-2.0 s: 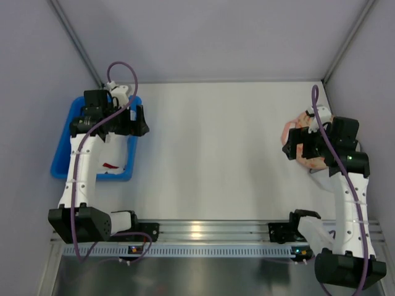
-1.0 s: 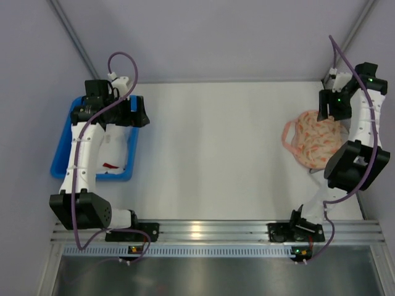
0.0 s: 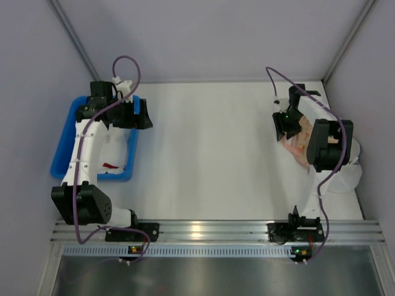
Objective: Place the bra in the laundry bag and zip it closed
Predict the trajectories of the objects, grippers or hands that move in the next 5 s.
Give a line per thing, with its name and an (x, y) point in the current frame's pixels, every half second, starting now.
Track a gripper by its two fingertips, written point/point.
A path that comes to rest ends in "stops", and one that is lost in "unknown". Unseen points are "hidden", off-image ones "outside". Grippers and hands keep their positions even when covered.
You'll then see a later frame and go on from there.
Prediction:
pink patterned mesh laundry bag: (315, 139) (309, 141) (253, 150) (207, 148) (223, 146) (230, 148) (226, 148) (207, 145) (204, 145) stops
robot's left gripper: (133, 124)/(152, 125) (131, 124)/(151, 125) (132, 127)/(151, 128) (134, 126)/(153, 127) (142, 125)/(156, 126) (181, 131)/(191, 135) (192, 145)/(202, 151) (162, 138)/(174, 142) (164, 118)/(179, 124) (112, 126)/(128, 128) (102, 158)/(120, 160)
robot's right gripper: (278, 141)/(286, 139) (276, 142)/(277, 142) (219, 151)/(219, 151) (197, 129)/(197, 129) (255, 125)/(255, 125) (269, 142)/(269, 142) (267, 147)/(267, 147) (260, 147)/(260, 147) (255, 161)/(255, 161) (246, 169)/(260, 165) (253, 157)/(269, 151)

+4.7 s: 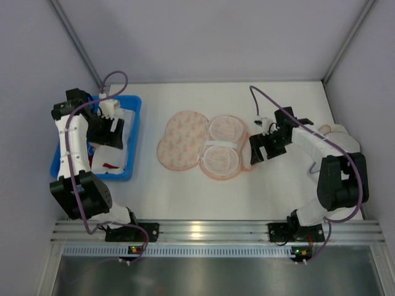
white bra: (114, 139) (114, 139) (114, 139) (111, 129) (108, 118) (108, 102) (127, 85) (167, 82) (185, 84) (190, 76) (199, 70)
robot's left gripper: (105, 144)/(122, 148) (103, 162)/(120, 163) (107, 171)/(122, 171) (111, 155)/(111, 155) (92, 109)/(92, 109) (88, 75)/(88, 75) (104, 32)/(104, 32) (160, 39)/(160, 39) (178, 42)/(178, 42) (184, 31)/(184, 31) (194, 26)/(194, 26)
robot's right gripper: (252, 163)/(267, 158) (254, 158)/(270, 151) (254, 156)/(270, 149) (254, 149)/(271, 143) (254, 147)/(271, 140) (254, 146)/(271, 139) (256, 142)/(273, 137) (259, 145)/(271, 145) (251, 149)/(254, 149) (246, 129)/(257, 129) (238, 141)/(238, 141)

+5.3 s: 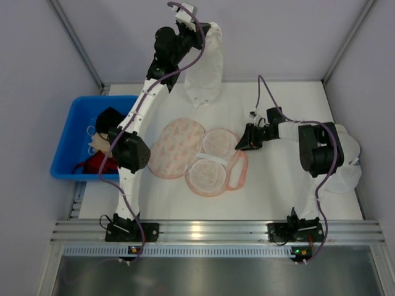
white bra: (205, 67) (232, 85) (228, 106) (228, 121) (227, 132) (225, 137) (225, 136) (226, 127) (222, 129) (215, 145) (215, 154)
robot's left gripper: (208, 24)/(208, 24) (222, 60)/(222, 60) (219, 96)/(219, 96) (216, 125)/(216, 125) (211, 151)/(211, 151) (209, 160)/(209, 160) (209, 159)/(209, 159) (208, 152)/(208, 152) (200, 155)/(200, 155) (199, 167)/(199, 167) (199, 178)/(199, 178)
robot's right gripper: (235, 149)/(238, 150) (250, 141)/(261, 146) (253, 138)/(264, 144) (253, 135)/(265, 141) (250, 105)/(264, 108) (235, 105)/(247, 104) (243, 111)/(245, 110) (240, 97)/(240, 97) (234, 101)/(234, 101) (226, 115)/(226, 115) (224, 122)/(224, 122)

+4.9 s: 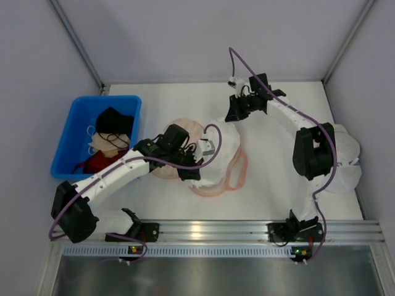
white bra: (215, 153) (210, 165) (210, 167) (210, 167) (208, 170) (207, 170) (207, 170) (207, 171) (208, 171) (209, 170) (212, 168)
robot's left gripper: (200, 178)/(200, 178) (196, 169)/(199, 174) (218, 153)/(218, 153) (216, 154)/(216, 154) (220, 144)/(220, 144) (217, 145)/(221, 147) (188, 146)/(192, 150) (176, 186)/(175, 195) (185, 206)/(180, 215) (189, 209)/(188, 211) (192, 206)/(192, 206)
robot's right gripper: (225, 121)/(225, 121) (223, 124)/(223, 124) (222, 126)/(222, 126) (221, 123)/(221, 123) (220, 124)/(220, 124) (220, 128)/(220, 128) (217, 140)/(217, 140) (212, 151)/(212, 151) (213, 157)/(218, 156) (212, 156)/(219, 154) (211, 144)/(220, 141)

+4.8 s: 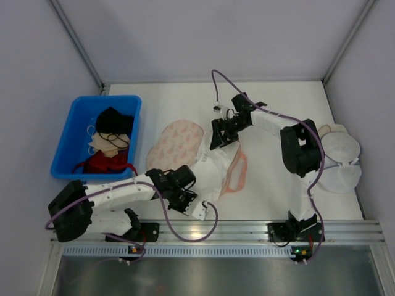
pink patterned mesh laundry bag: (196, 158) (196, 158) (196, 158) (196, 158) (196, 158) (196, 158) (195, 157) (198, 157) (202, 158) (210, 163) (222, 159)
white bra: (210, 170) (215, 165) (213, 163) (212, 162) (212, 162) (212, 162) (211, 162) (210, 162) (211, 162) (215, 164) (224, 160)
robot's left gripper: (187, 211)/(187, 211) (202, 181)/(202, 181) (208, 164)/(208, 164) (205, 160)/(207, 166) (183, 143)/(190, 149) (155, 140)/(166, 143) (160, 142)/(163, 143) (166, 131)/(166, 131) (190, 132)/(190, 132) (222, 148)/(229, 154) (180, 141)/(188, 142)
robot's right gripper: (211, 149)/(220, 147) (213, 138)/(223, 135) (227, 128)/(236, 127) (227, 131)/(233, 130) (226, 130)/(233, 128) (230, 138)/(237, 137) (231, 139)/(236, 138) (236, 144)/(238, 144) (237, 143)/(237, 143) (237, 143)/(238, 143) (252, 140)/(254, 140)

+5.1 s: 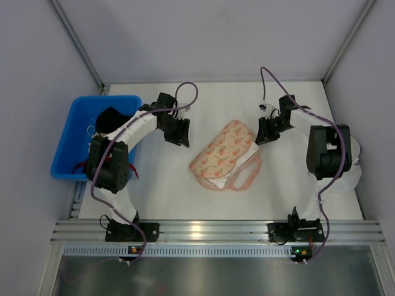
pink patterned mesh laundry bag: (226, 157) (210, 169) (209, 170) (209, 170) (209, 170) (209, 170) (211, 165) (213, 161) (211, 160) (207, 160) (205, 160)
white bra: (228, 158) (212, 169) (211, 170) (211, 170) (211, 170) (211, 170) (212, 166) (213, 162) (210, 160) (207, 160) (205, 160)
robot's left gripper: (181, 145)/(189, 146) (172, 144)/(181, 145) (164, 159)/(170, 157) (192, 139)/(196, 138) (181, 129)/(188, 129) (169, 136)/(178, 139) (166, 136)/(176, 138) (169, 146)/(178, 146) (180, 155)/(188, 154) (188, 162)/(194, 162) (191, 163)/(191, 163)
robot's right gripper: (255, 144)/(257, 144) (246, 169)/(249, 169) (255, 158)/(266, 158) (261, 129)/(272, 128) (231, 129)/(238, 124) (213, 150)/(215, 146) (222, 147)/(222, 147) (250, 151)/(251, 151) (235, 155)/(243, 156) (252, 108)/(272, 101) (246, 115)/(263, 109)

